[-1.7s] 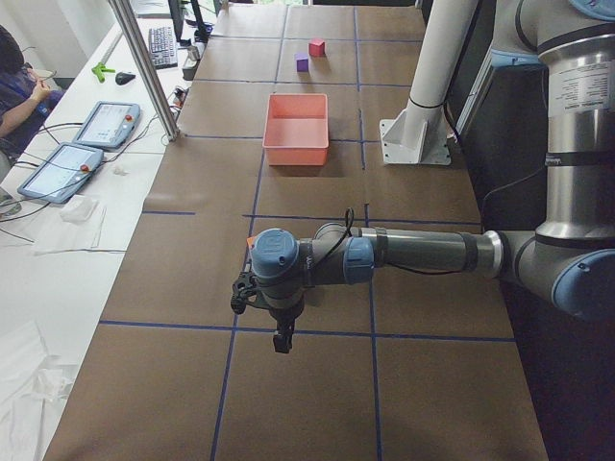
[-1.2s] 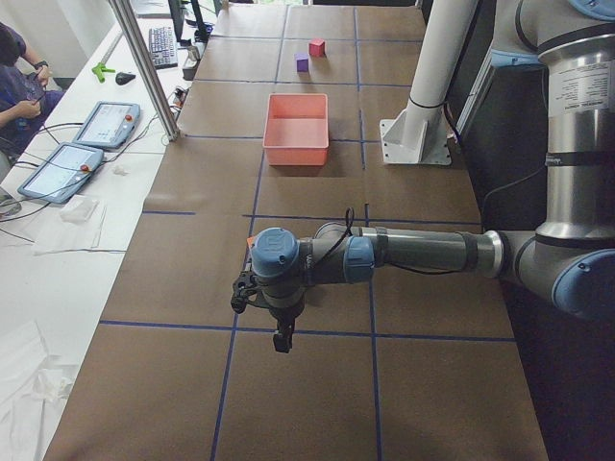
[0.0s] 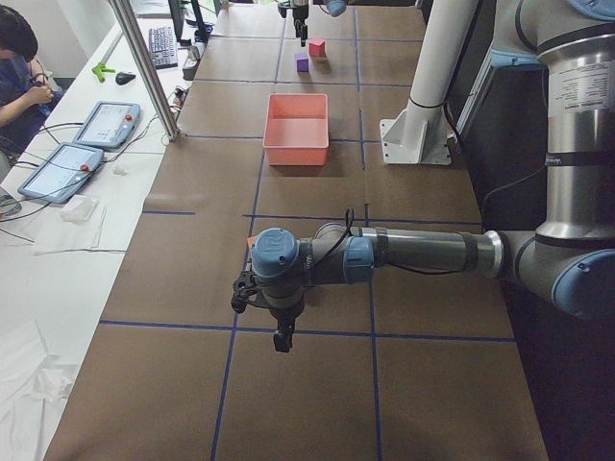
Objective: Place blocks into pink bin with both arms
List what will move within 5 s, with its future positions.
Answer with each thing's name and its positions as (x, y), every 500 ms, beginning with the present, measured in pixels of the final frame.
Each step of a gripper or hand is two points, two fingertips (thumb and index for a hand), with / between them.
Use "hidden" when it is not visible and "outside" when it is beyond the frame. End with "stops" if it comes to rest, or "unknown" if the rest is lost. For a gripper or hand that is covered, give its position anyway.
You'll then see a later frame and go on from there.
purple block: (302, 62) (302, 63) (302, 63) (302, 63) (299, 73) (295, 83) (292, 92) (286, 108) (281, 124) stops
robot's left gripper: (288, 345)/(296, 310) (288, 345)/(296, 310) (288, 345)/(296, 310) (288, 345)/(296, 310) (288, 345)/(296, 309) (288, 344)/(296, 309) (288, 344)/(295, 309) (282, 338)/(291, 304) (244, 310)/(259, 280) (245, 280)/(253, 251) (262, 257)/(260, 232)
robot's right gripper: (305, 49)/(300, 41) (307, 61)/(301, 52) (307, 68)/(302, 59) (304, 70)/(301, 64) (295, 69)/(293, 63) (287, 75)/(287, 69) (292, 99)/(295, 92) (292, 107)/(297, 96) (286, 97)/(290, 85) (276, 73)/(277, 62) (273, 44)/(269, 35)

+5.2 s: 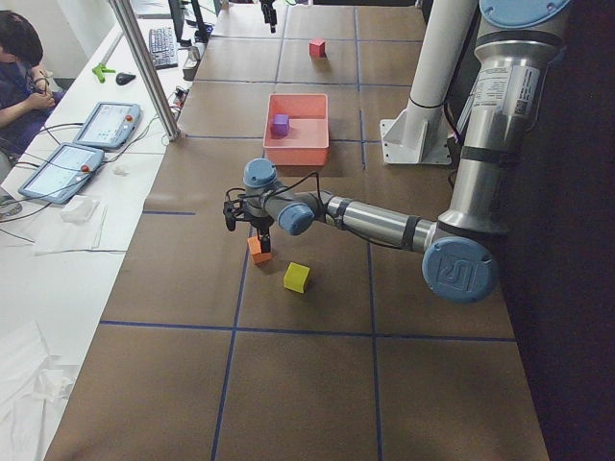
orange block: (258, 249) (258, 249) (258, 250) (258, 234) (260, 184) (261, 134) (279, 139) (297, 144) (309, 148) stops
robot's left gripper: (264, 252)/(261, 228) (263, 254)/(259, 232) (263, 263)/(259, 242) (261, 255)/(258, 241) (250, 202)/(250, 187) (263, 145)/(264, 131) (294, 130)/(294, 117) (305, 132)/(306, 115) stops
robot's right gripper: (275, 35)/(269, 26) (281, 24)/(274, 16) (283, 24)/(276, 16) (284, 24)/(277, 16) (296, 23)/(289, 15) (309, 21)/(302, 14) (313, 23)/(304, 16) (316, 29)/(304, 22) (323, 39)/(310, 34) (327, 46)/(314, 42) (330, 51)/(317, 46)

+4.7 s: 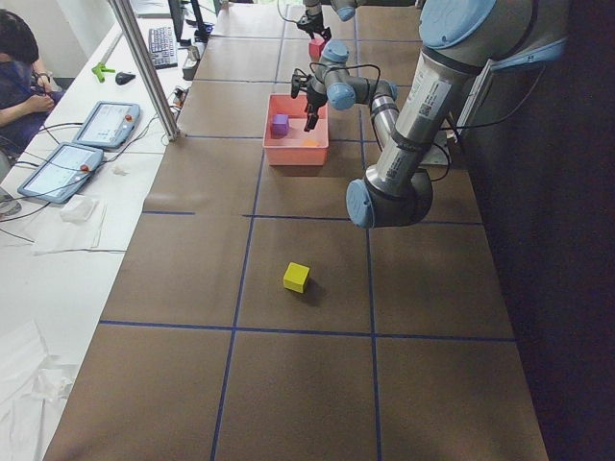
red block: (316, 48) (314, 48) (312, 48) (307, 48) (303, 54) (305, 72) (311, 92) (307, 106) (303, 120) (301, 129) (301, 129)
human hand on the left: (48, 97)/(54, 101) (48, 97)/(53, 101) (47, 98)/(53, 102) (49, 97)/(54, 102) (50, 97)/(56, 102) (49, 95)/(55, 100) (47, 85)/(54, 91) (43, 78)/(50, 84) (39, 70)/(46, 78) (36, 65)/(43, 73) (36, 65)/(42, 72)
human hand on the right: (43, 87)/(50, 93) (44, 87)/(50, 93) (44, 87)/(51, 93) (42, 88)/(48, 94) (43, 87)/(49, 94) (48, 82)/(55, 90) (38, 73)/(45, 79) (38, 69)/(45, 75) (37, 65)/(45, 72) stops
robot's left gripper: (306, 132)/(307, 114) (306, 131)/(307, 114) (306, 131)/(307, 113) (304, 135)/(306, 118) (289, 150)/(298, 134) (266, 183)/(280, 167) (260, 221)/(276, 201) (272, 248)/(287, 227) (279, 263)/(293, 241) (284, 277)/(295, 253) (293, 279)/(304, 255)
robot's right gripper: (328, 48)/(316, 44) (329, 51)/(318, 47) (324, 53)/(316, 50) (317, 55)/(311, 51) (311, 61)/(308, 57) (309, 81)/(310, 75) (319, 103)/(321, 95) (322, 108)/(325, 96) (318, 97)/(320, 85) stops

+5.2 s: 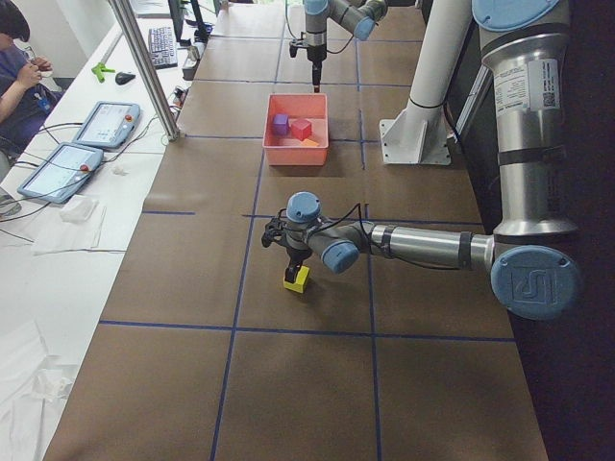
yellow block: (296, 278) (296, 278) (296, 277) (295, 277) (286, 250) (272, 209) (274, 178) (285, 152) (287, 144) stops
human hand on the left: (36, 65)/(42, 72) (50, 59)/(57, 64) (51, 55)/(59, 59) (46, 52)/(53, 56) (44, 51)/(51, 55) (43, 51)/(50, 55) (47, 54)/(54, 58) (53, 59)/(60, 63) (52, 58)/(59, 63) (49, 55)/(55, 60) (47, 54)/(54, 60)
human hand on the right: (36, 62)/(44, 67) (36, 47)/(48, 50) (37, 42)/(49, 44) (37, 42)/(49, 44) (38, 43)/(49, 44) (38, 43)/(50, 44) (37, 41)/(49, 42) (36, 37)/(47, 39) stops
robot's left gripper: (293, 280)/(303, 257) (292, 286)/(302, 262) (295, 290)/(305, 267) (295, 290)/(304, 271) (289, 273)/(295, 259) (270, 228)/(277, 215) (277, 163)/(281, 152) (289, 132)/(290, 121) (289, 131)/(290, 115) (278, 161)/(286, 145) (252, 210)/(268, 191)
robot's right gripper: (318, 94)/(320, 83) (318, 94)/(320, 83) (318, 94)/(320, 83) (318, 94)/(320, 83) (317, 90)/(318, 79) (307, 78)/(307, 67) (303, 56)/(300, 46) (306, 37)/(299, 28) (308, 34)/(301, 25) (312, 26)/(304, 17) (322, 8)/(314, 1)

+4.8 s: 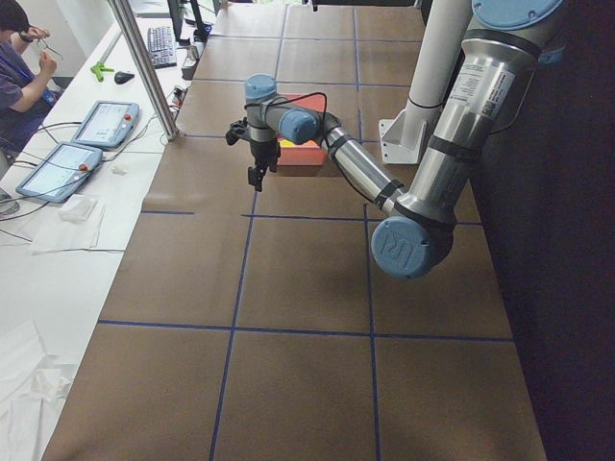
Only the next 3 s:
robot's left gripper: (260, 192)/(274, 174) (243, 255)/(260, 232) (259, 320)/(272, 287) (277, 334)/(286, 299) (283, 328)/(292, 294) (288, 330)/(297, 295) (288, 330)/(298, 296)
robot's right gripper: (318, 14)/(310, 6) outside stops

